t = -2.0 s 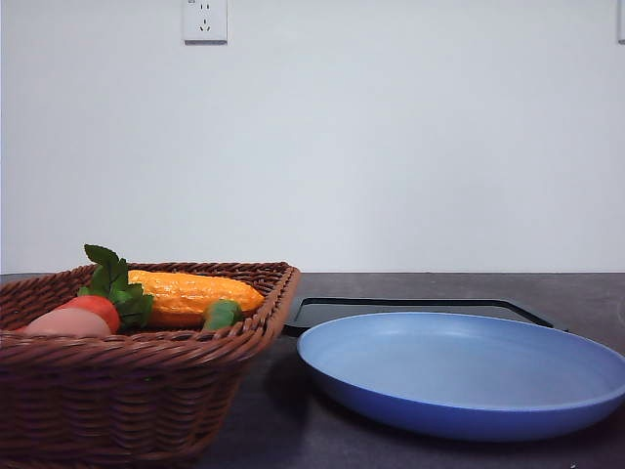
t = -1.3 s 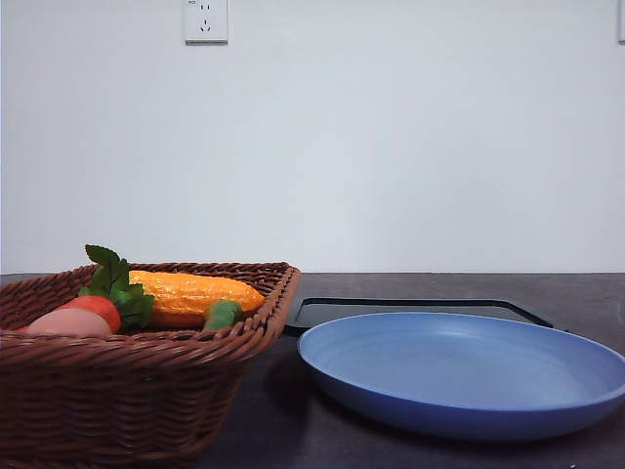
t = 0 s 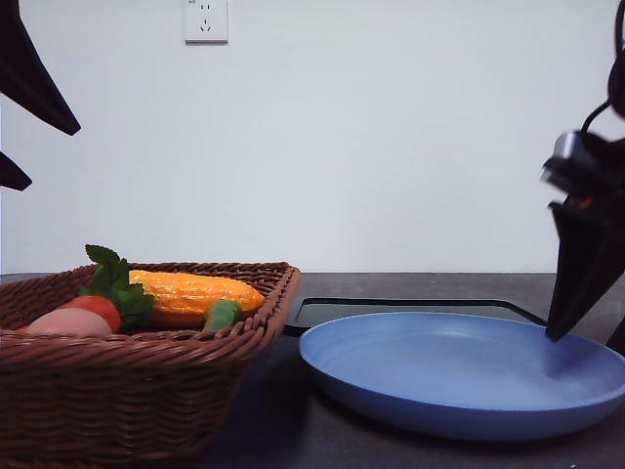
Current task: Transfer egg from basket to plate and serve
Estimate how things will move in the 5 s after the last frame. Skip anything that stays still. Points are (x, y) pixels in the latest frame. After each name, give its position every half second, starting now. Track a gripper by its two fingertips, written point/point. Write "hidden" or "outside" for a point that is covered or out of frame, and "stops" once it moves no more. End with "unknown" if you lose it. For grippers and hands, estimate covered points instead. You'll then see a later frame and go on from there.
blue plate: (463, 376) (459, 376) (494, 335) (534, 264) (550, 234) (552, 232) (549, 222) (520, 163) (439, 180) (410, 198) (409, 195)
brown egg: (68, 334) (68, 334) (68, 334) (74, 334) (85, 334) (90, 334) (106, 310) (190, 145) (295, 101) (353, 134) (350, 157)
left gripper: (76, 131)/(27, 186) (76, 131)/(27, 186) (101, 145)/(30, 208) (118, 247)/(31, 275) (134, 337)/(45, 340) (137, 343)/(56, 334) (135, 320)/(77, 305) (218, 134)/(153, 147) (326, 87)/(259, 117) (387, 122)/(316, 152) (401, 157)/(311, 183)
right gripper: (552, 338)/(602, 354) (569, 374)/(584, 385) (587, 352)/(602, 364) outside outside outside outside outside (529, 186)/(543, 200) stops

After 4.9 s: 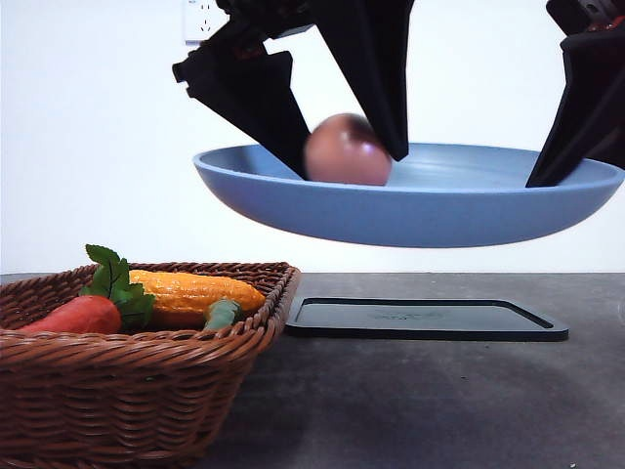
blue plate: (409, 194) (406, 197) (402, 199) (401, 226) (401, 271) (401, 304) stops
brown egg: (348, 155) (364, 171) (381, 187) (388, 219) (391, 264) (393, 297) stops
left gripper: (401, 157)/(311, 183) outside outside outside outside outside outside outside (23, 90)/(18, 98) (24, 101)/(19, 109) outside
right gripper: (530, 189)/(544, 203) (510, 191)/(522, 204) (490, 194)/(500, 204) (480, 219)/(494, 232) (475, 261)/(497, 279) (484, 268)/(509, 288) (534, 170)/(547, 180) (506, 131)/(516, 140) (480, 100)/(485, 109) (478, 121)/(484, 130) (478, 121)/(484, 131)

